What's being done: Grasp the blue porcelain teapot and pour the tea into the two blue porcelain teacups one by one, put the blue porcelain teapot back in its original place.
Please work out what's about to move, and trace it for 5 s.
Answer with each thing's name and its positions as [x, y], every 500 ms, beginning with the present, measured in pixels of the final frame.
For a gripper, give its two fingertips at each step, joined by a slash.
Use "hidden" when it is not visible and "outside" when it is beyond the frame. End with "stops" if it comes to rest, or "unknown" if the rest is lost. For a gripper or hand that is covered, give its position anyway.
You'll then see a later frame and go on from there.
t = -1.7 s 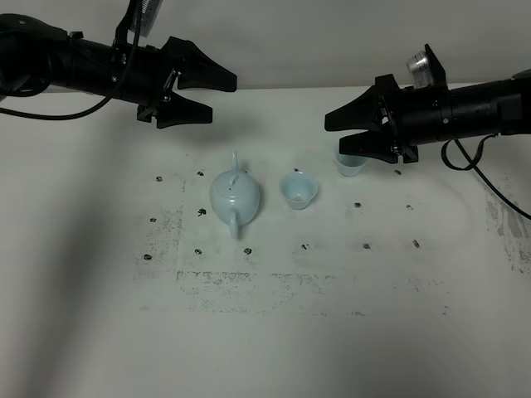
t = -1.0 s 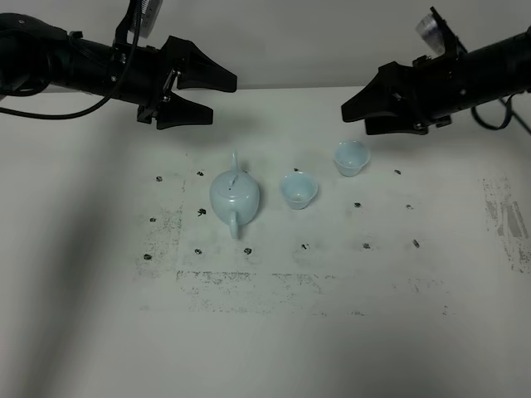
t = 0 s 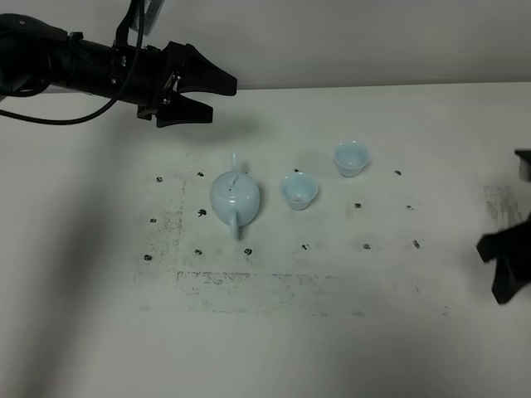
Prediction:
left gripper: [236, 87]/[212, 115] [237, 88]/[213, 116] [237, 89]/[214, 118] [207, 72]/[182, 102] [199, 106]/[144, 113] [218, 158]/[156, 158] [240, 211]/[177, 208] [249, 224]/[189, 223] [256, 227]/[199, 228] [260, 228]/[206, 229] [254, 231]/[209, 231]

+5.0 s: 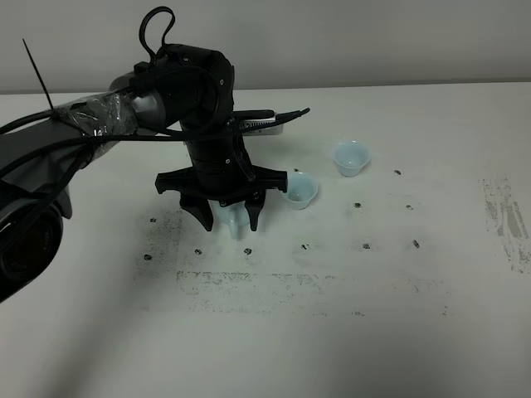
blue porcelain teapot: [235, 197] [235, 197] [235, 197] [236, 197] [237, 197] [234, 195] [244, 166] [259, 131] [259, 128] [259, 125] [264, 126]
left gripper: [254, 231]/[209, 231] [247, 231]/[216, 231] [240, 230]/[220, 230] [234, 230]/[223, 230] [232, 229]/[222, 229] [227, 227]/[216, 226] [232, 198]/[221, 196] [241, 163]/[230, 158] [239, 155]/[229, 150] [237, 148]/[229, 141] [239, 144]/[233, 137]

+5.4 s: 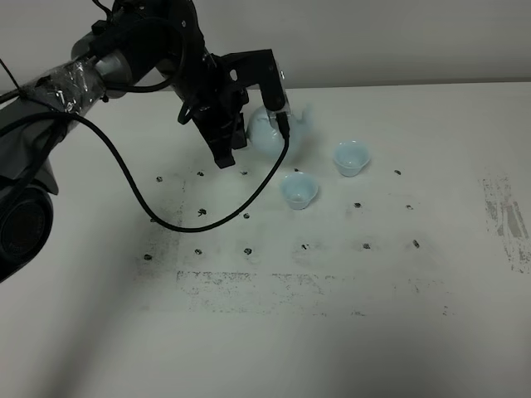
blue porcelain teapot: [273, 130] [268, 128] [266, 127] [270, 128] [288, 117] [297, 117] [309, 117] stops
left gripper: [246, 146]/[241, 138] [238, 138]/[235, 129] [236, 134]/[234, 125] [240, 136]/[238, 127] [258, 124]/[257, 115] [267, 121]/[266, 112] [279, 118]/[280, 109] [279, 117]/[280, 108] [278, 116]/[280, 107] [279, 114]/[281, 105] [283, 112]/[285, 102]

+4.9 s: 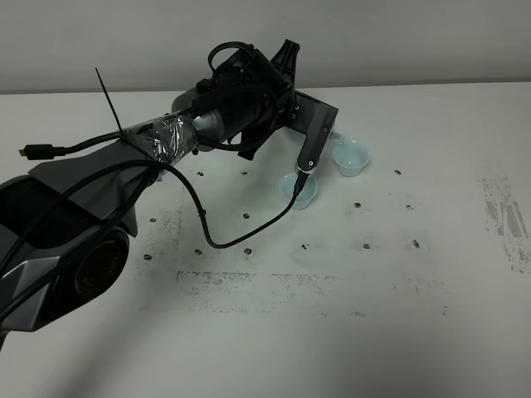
blue porcelain teapot: [309, 119] [312, 117] [317, 115] [320, 110] [321, 109] [322, 109] [321, 110] [319, 111] [319, 108] [324, 107] [324, 106]
left gripper: [282, 112]/[285, 103] [286, 109]/[288, 100] [291, 105]/[294, 97] [296, 98]/[300, 90] [298, 95]/[303, 87] [300, 93]/[305, 85] [301, 93]/[306, 86] [299, 94]/[304, 86] [300, 90]/[306, 83] [306, 88]/[311, 81] [306, 87]/[312, 81]

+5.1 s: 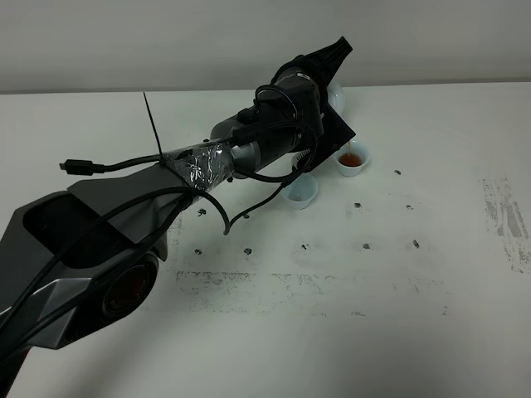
blue porcelain teapot: [324, 106] [324, 106] [325, 104] [326, 103] [324, 104] [302, 93] [274, 88] [254, 117] [265, 128] [271, 103] [266, 128]
left gripper: [306, 87]/[312, 80] [307, 87]/[312, 80] [309, 85]/[315, 78] [310, 83]/[316, 77] [306, 85]/[311, 79] [278, 90]/[278, 83] [246, 102]/[241, 94] [231, 138]/[224, 130] [241, 144]/[236, 136] [240, 105]/[239, 95] [236, 120]/[239, 110]

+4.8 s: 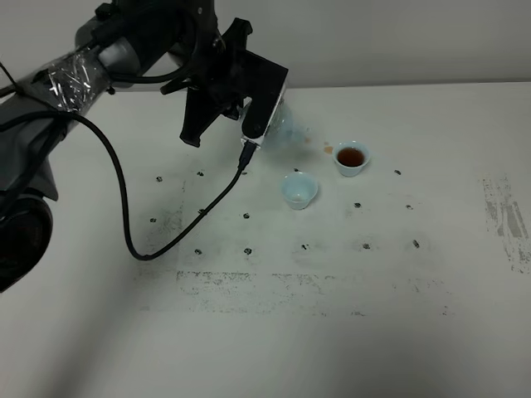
blue porcelain teapot: [268, 124] [264, 134] [257, 149] [264, 147] [256, 140] [255, 138] [250, 139] [243, 140] [240, 148] [247, 142] [252, 144]
left gripper: [237, 118]/[240, 108] [234, 123]/[237, 114] [229, 137]/[233, 128] [236, 136]/[240, 127] [228, 130]/[231, 121] [226, 128]/[230, 119] [218, 131]/[223, 122] [212, 131]/[216, 122] [211, 137]/[215, 127] [221, 133]/[224, 124] [226, 135]/[228, 126]

